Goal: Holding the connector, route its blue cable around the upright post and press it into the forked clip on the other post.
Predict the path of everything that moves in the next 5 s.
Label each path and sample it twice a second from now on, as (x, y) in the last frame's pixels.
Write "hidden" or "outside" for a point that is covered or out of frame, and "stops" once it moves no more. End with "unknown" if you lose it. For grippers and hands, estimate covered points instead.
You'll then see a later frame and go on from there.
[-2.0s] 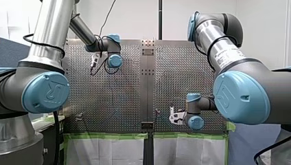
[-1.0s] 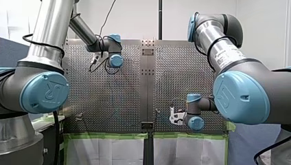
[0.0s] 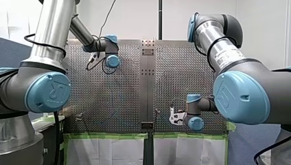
robot's left gripper: (108, 62) (107, 62) (109, 63) (110, 63) (109, 63) (109, 68) (109, 69) (108, 78) (109, 82) (108, 90) (109, 96)

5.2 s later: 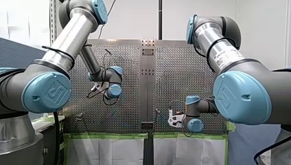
robot's left gripper: (109, 96) (110, 97) (113, 105) (112, 115) (107, 118) (106, 120) (114, 121) (120, 123) (121, 126) (129, 128) (135, 126)

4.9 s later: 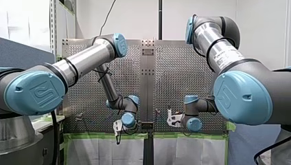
robot's left gripper: (134, 126) (137, 126) (137, 125) (136, 122) (137, 120) (143, 120) (140, 119) (142, 118) (143, 118) stops
robot's right gripper: (178, 116) (178, 117) (177, 117) (176, 116) (175, 116) (173, 115) (172, 116) (174, 116) (174, 116) (176, 116) (179, 115)

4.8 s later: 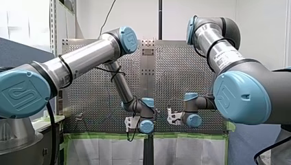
blue cable with connector: (122, 112) (123, 111) (124, 111) (125, 110) (126, 109) (127, 108) stops
robot's left gripper: (144, 118) (146, 117) (149, 117) (150, 116) (152, 115) (153, 114) (153, 113) (152, 114) (151, 115) (150, 115) (149, 114)
robot's right gripper: (178, 115) (180, 114) (182, 114) (183, 113) (183, 113) (184, 112) (186, 111) (186, 111) (186, 112) (189, 115) (189, 114)

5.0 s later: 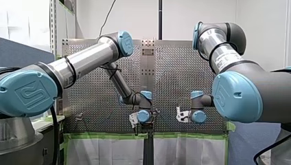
robot's left gripper: (149, 114) (147, 115) (152, 116) (154, 118) (153, 114) (156, 112) (154, 114) (155, 114) (155, 113) (154, 108) (153, 103)

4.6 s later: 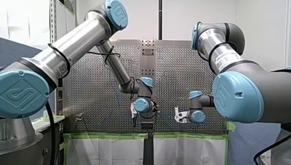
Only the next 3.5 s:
robot's left gripper: (154, 107) (152, 102) (145, 93) (136, 89) (133, 81) (130, 74) (127, 77) (125, 81)
robot's right gripper: (186, 115) (185, 115) (185, 115) (185, 116) (184, 115) (184, 115) (184, 115) (186, 107)

